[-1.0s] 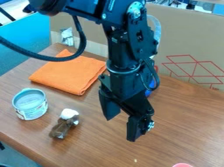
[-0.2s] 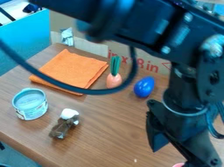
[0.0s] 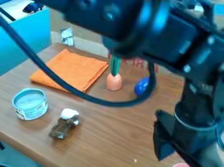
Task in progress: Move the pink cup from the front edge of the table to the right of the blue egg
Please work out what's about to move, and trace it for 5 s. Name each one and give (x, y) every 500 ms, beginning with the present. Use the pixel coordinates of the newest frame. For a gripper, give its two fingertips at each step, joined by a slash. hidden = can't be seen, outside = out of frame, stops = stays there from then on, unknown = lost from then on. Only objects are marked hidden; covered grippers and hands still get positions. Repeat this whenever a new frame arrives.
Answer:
pink plastic cup: (181, 166) (181, 166) (181, 166) (181, 166) hidden (183, 158) (182, 112) (189, 92) (185, 93) (178, 95) (171, 97)
black robot gripper: (165, 159)/(197, 166) (163, 155)/(195, 166) (158, 149)/(184, 166) (158, 160)/(181, 166) (165, 166)/(174, 166) (169, 156)/(179, 157) (169, 109)/(179, 108) (176, 90)/(186, 88) (172, 92)/(183, 90) (165, 94)/(177, 93) (158, 96)/(171, 96)

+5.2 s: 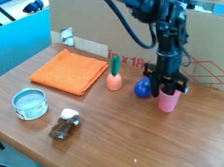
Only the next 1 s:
black robot gripper: (155, 97)/(168, 97) (132, 95)/(148, 103) (108, 93)/(128, 108)

